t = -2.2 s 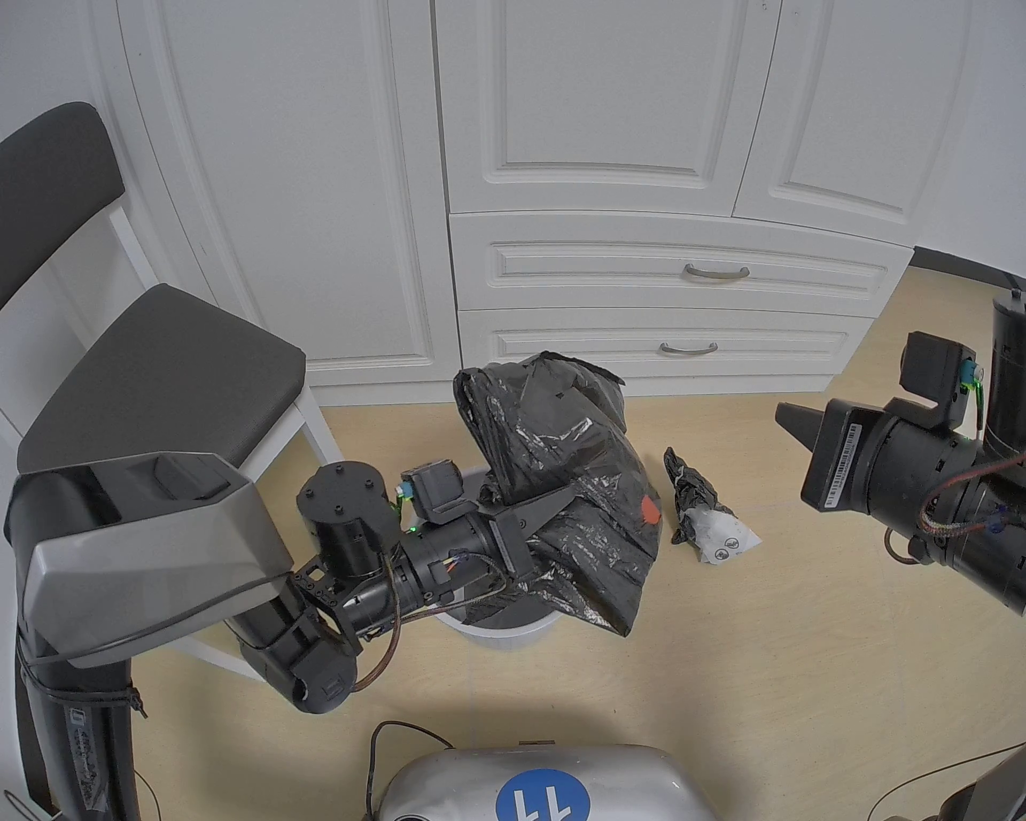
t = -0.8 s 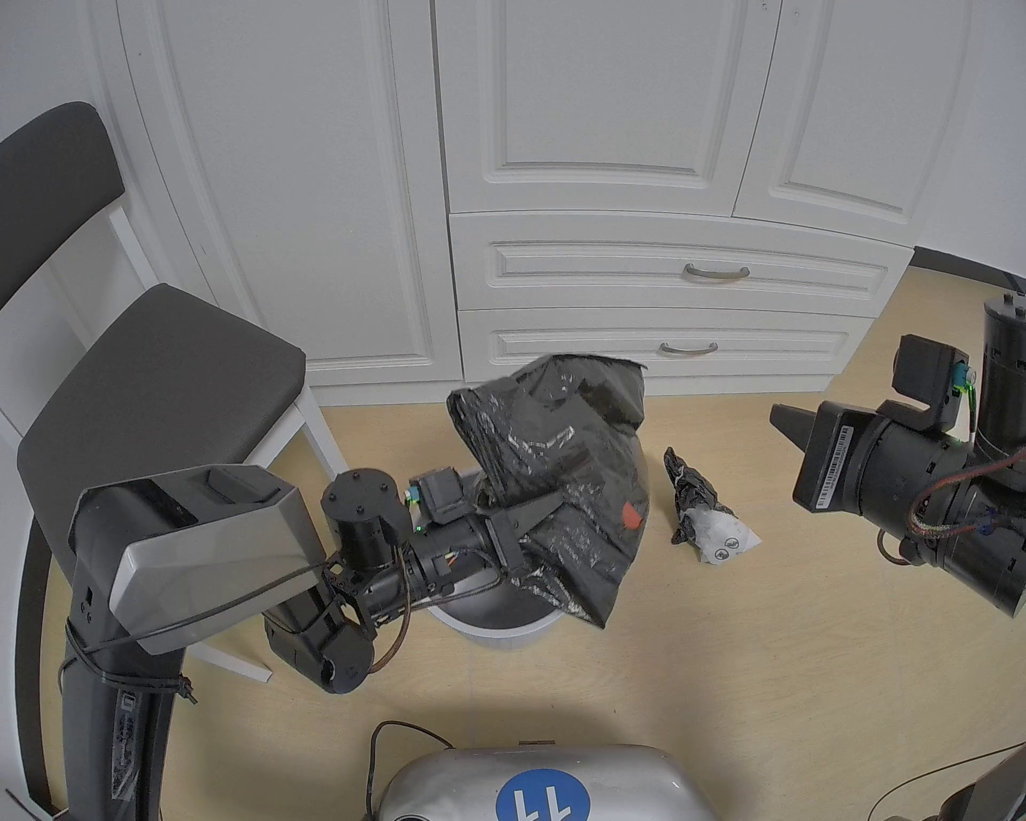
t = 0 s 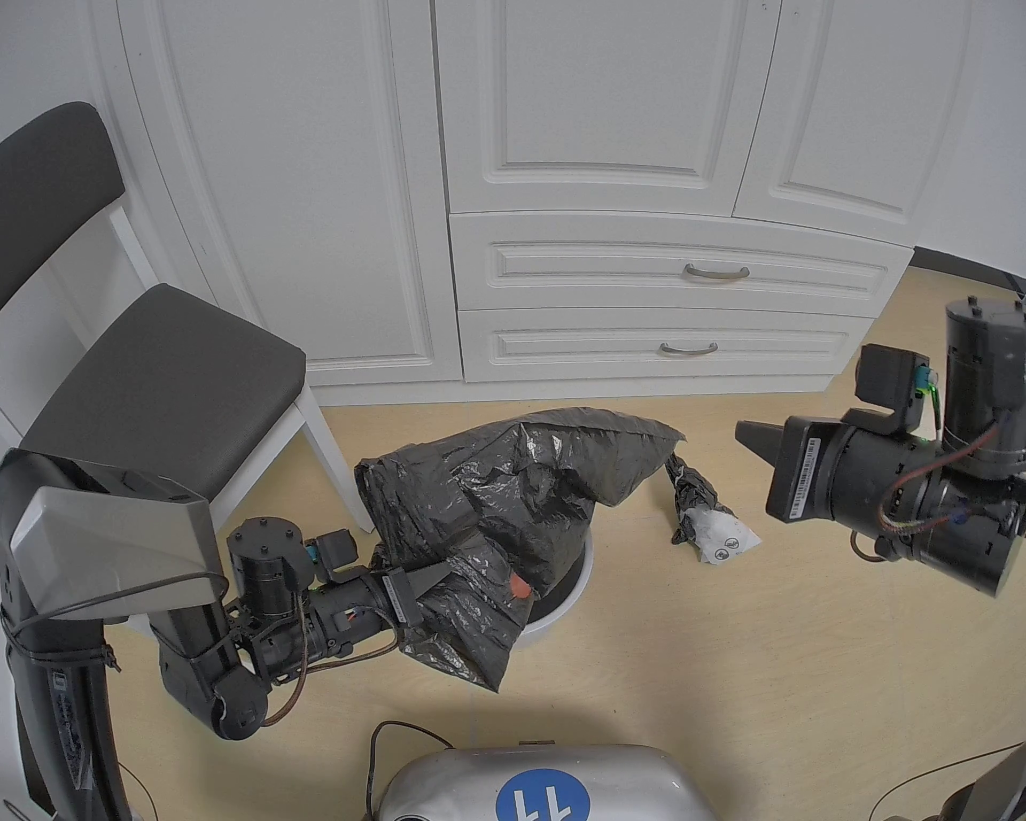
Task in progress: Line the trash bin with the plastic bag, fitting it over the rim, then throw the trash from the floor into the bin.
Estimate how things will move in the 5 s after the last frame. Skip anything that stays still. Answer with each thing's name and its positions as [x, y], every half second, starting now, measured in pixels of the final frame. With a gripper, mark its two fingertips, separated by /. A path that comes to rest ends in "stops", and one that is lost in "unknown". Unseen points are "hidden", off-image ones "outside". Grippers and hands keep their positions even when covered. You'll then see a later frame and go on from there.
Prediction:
black plastic bag: [497, 520] [475, 513] [458, 520] [428, 530] [409, 536] [399, 540] [423, 554] [454, 571] [470, 559] [476, 529] [487, 539]
robot's left gripper: [444, 569]/[447, 569] [428, 566]/[431, 566] [399, 570]/[402, 569] [360, 573]/[363, 572] [347, 571]/[350, 570] [350, 565]/[353, 564] [390, 575]/[393, 575] [448, 572]/[451, 571] [454, 598]/[458, 597] [473, 540]/[476, 539] [483, 548]/[486, 547]
robot's right gripper: [741, 429]/[746, 429] [719, 413]/[724, 413] [668, 428]/[672, 429] [623, 443]/[627, 444] [572, 488]/[576, 490] [519, 541]/[523, 543] [519, 565]/[522, 566] [541, 560]/[544, 561] [550, 557]/[554, 559] [572, 538]/[575, 539] [606, 505]/[610, 507]

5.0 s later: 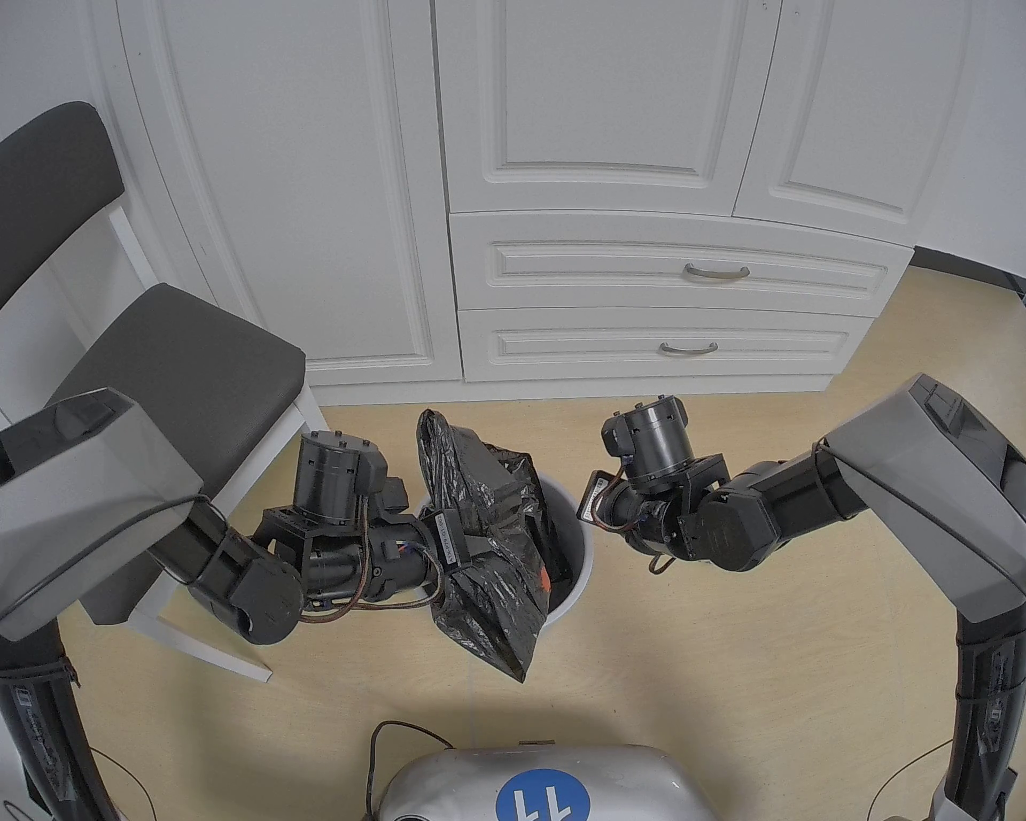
robot's left gripper: [483, 548]/[486, 547] [487, 557]/[491, 556] [449, 571]/[520, 559] [391, 551]/[469, 568] [390, 548]/[467, 563] [390, 546]/[467, 561] [389, 543]/[466, 557] [380, 529]/[457, 541] [408, 520]/[483, 520] [437, 550]/[513, 551] [460, 560]/[502, 561]
robot's right gripper: [606, 505]/[610, 507] [614, 493]/[618, 494] [605, 520]/[609, 521] [573, 554]/[578, 555] [556, 549]/[561, 549] [520, 531]/[601, 543] [549, 525]/[586, 536] [575, 487]/[579, 488] [579, 479]/[583, 481] [554, 503]/[559, 504] [549, 509]/[554, 510]

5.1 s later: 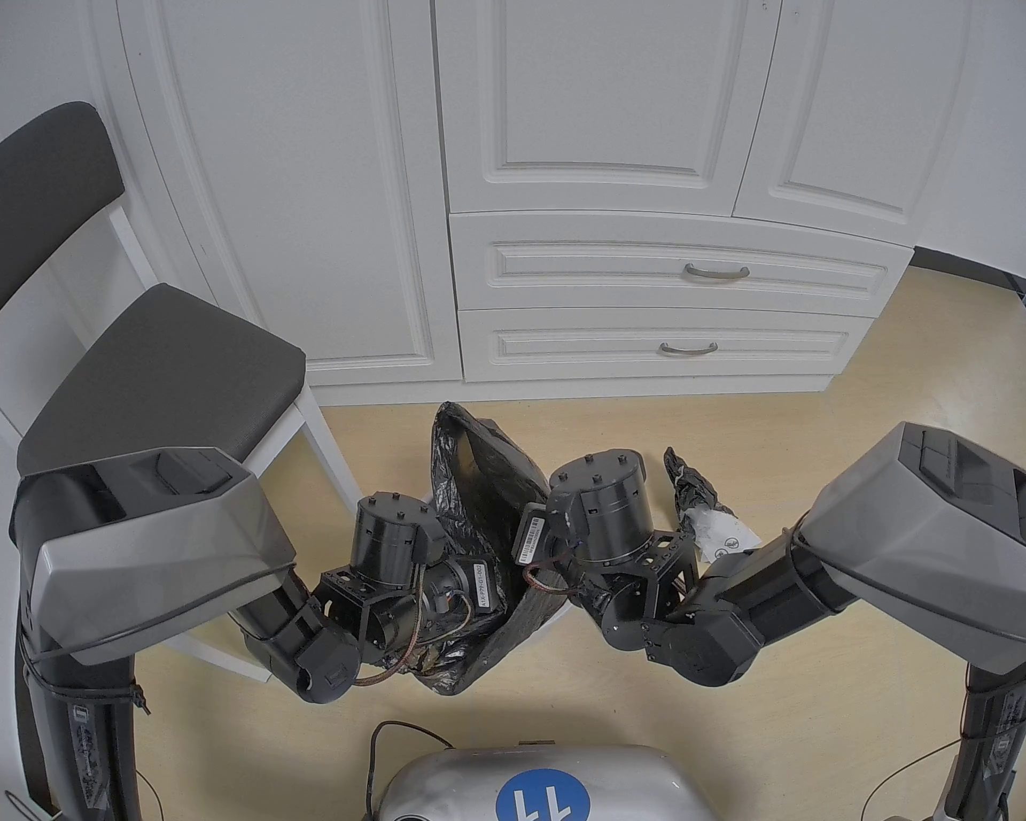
black plastic bag: [494, 545] [499, 544] [505, 543] [504, 547] [497, 563] [499, 584] [496, 578] [491, 565] [492, 560] stops
robot's left gripper: [473, 559]/[487, 559] [429, 518]/[433, 518] [409, 498]/[413, 497] [382, 524]/[386, 525] [369, 534]/[373, 535] [370, 550]/[374, 551] [370, 532]/[374, 533] [363, 501]/[367, 501] [371, 495]/[375, 495] [379, 500]/[383, 500] [379, 500]/[383, 500]
robot's right gripper: [550, 509]/[555, 510] [594, 497]/[598, 498] [635, 490]/[639, 491] [633, 451]/[636, 453] [623, 461]/[626, 463] [631, 518]/[635, 518] [616, 526]/[620, 526] [618, 498]/[622, 498] [604, 506]/[653, 508] [596, 517]/[673, 515] [591, 518]/[667, 514]

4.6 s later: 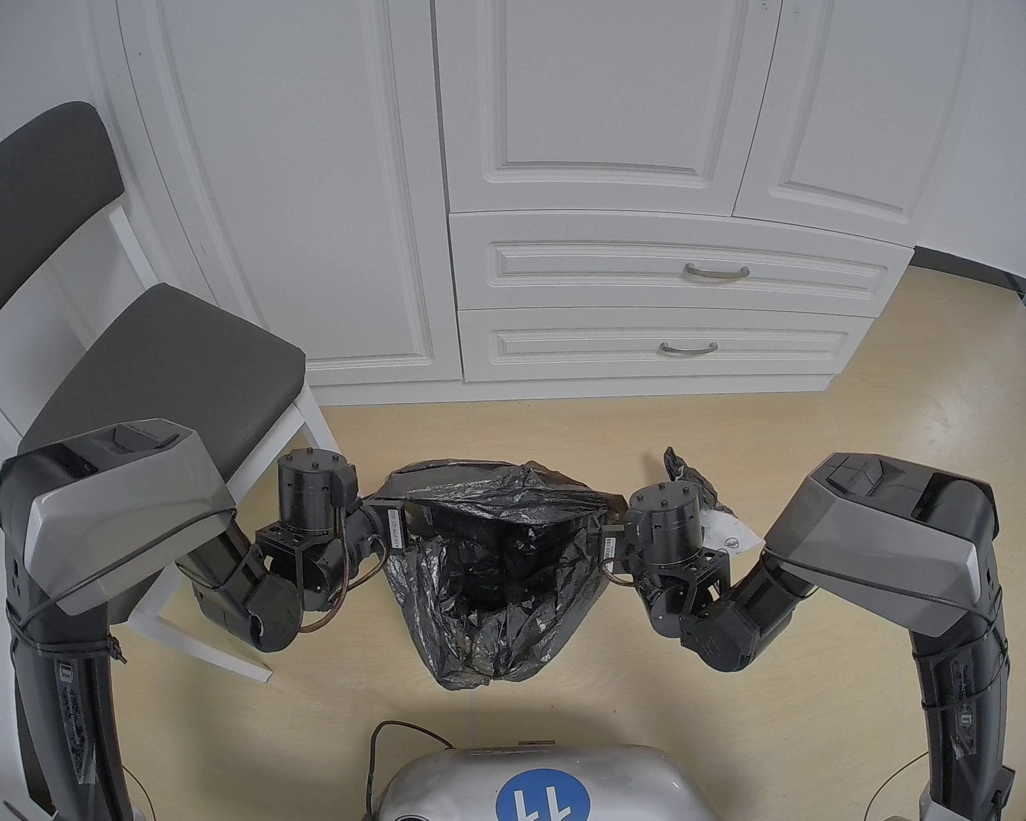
robot's left gripper: [380, 500]/[384, 500] [380, 499]/[384, 500] [381, 500]/[385, 500] [387, 501]/[391, 501] [396, 504]/[401, 504] [396, 508]/[400, 508] [383, 506]/[402, 507] [339, 506]/[416, 517] [328, 494]/[406, 505] [328, 484]/[407, 494] [338, 488]/[417, 499]
robot's right gripper: [595, 518]/[673, 516] [593, 526]/[669, 520] [647, 579]/[718, 562] [609, 541]/[684, 540] [598, 577]/[671, 574] [635, 592]/[706, 579] [582, 556]/[663, 528] [527, 542]/[593, 489] [546, 469]/[553, 464] [543, 432]/[546, 431] [495, 420]/[563, 401]

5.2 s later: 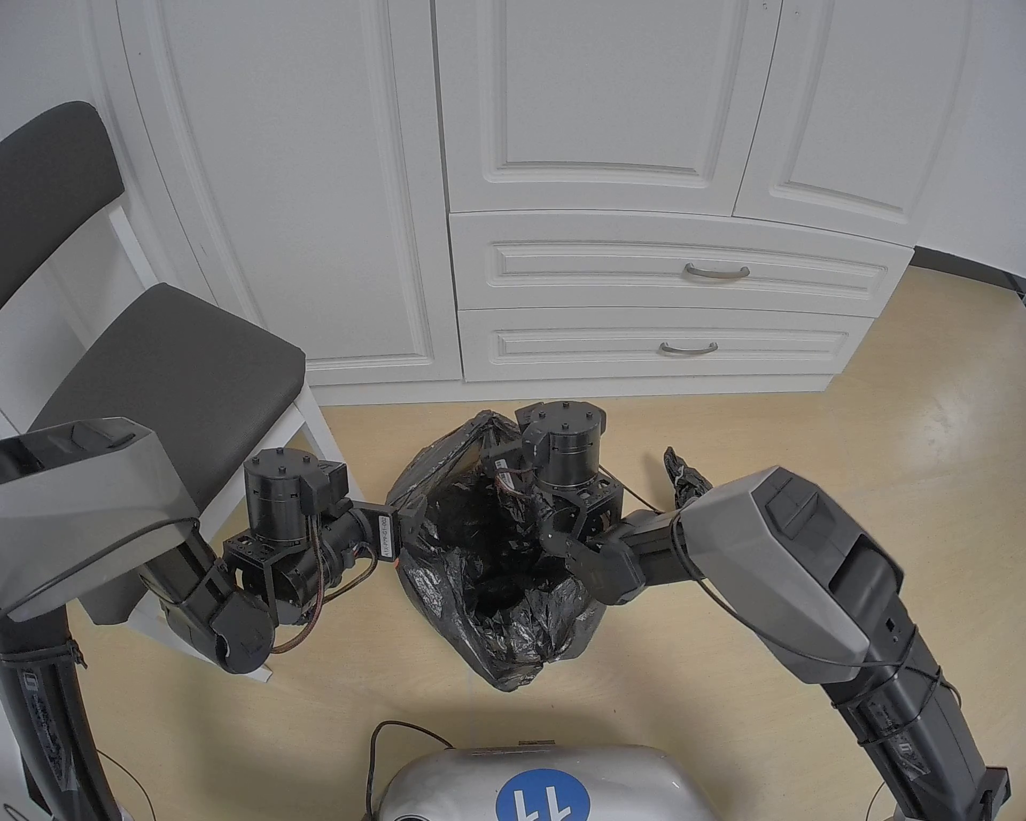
robot's left gripper: [342, 490]/[421, 501] [363, 489]/[440, 498] [348, 482]/[421, 482] [338, 465]/[407, 459] [341, 479]/[410, 474] [333, 475]/[409, 494] [320, 458]/[395, 491] [323, 470]/[395, 505] [322, 470]/[394, 505] [324, 467]/[397, 500] [331, 464]/[404, 494]
robot's right gripper: [493, 431]/[569, 406] [547, 487]/[628, 491] [588, 482]/[655, 509] [598, 487]/[657, 520] [575, 496]/[635, 529] [554, 510]/[611, 545] [552, 523]/[609, 556] [552, 524]/[609, 557] [552, 524]/[609, 556] [559, 519]/[617, 550] [583, 517]/[639, 545]

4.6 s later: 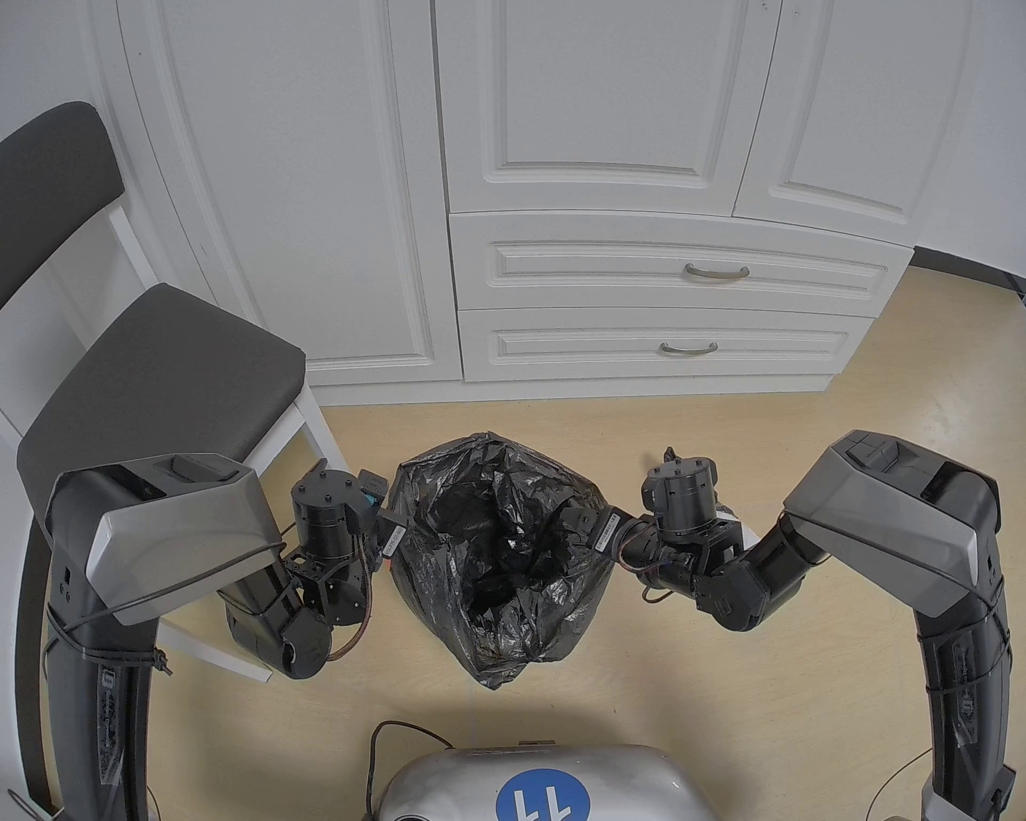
black plastic bag: [499, 553] [514, 545] [524, 539] [516, 543] [508, 547] [502, 550] [500, 553] stops
robot's left gripper: [326, 465]/[399, 498] [333, 464]/[406, 493] [337, 462]/[409, 486] [335, 461]/[408, 485] [335, 460]/[408, 482] [335, 462]/[406, 484] [334, 465]/[405, 485] [333, 475]/[402, 495] [329, 490]/[394, 509] [329, 503]/[393, 519] [321, 508]/[384, 523]
robot's right gripper: [566, 514]/[623, 545] [593, 514]/[648, 542] [605, 512]/[658, 542] [582, 517]/[639, 546] [595, 504]/[651, 534] [606, 509]/[660, 539] [604, 527]/[659, 552] [602, 537]/[658, 560] [601, 543]/[657, 564] [600, 548]/[656, 568] [603, 556]/[661, 575]

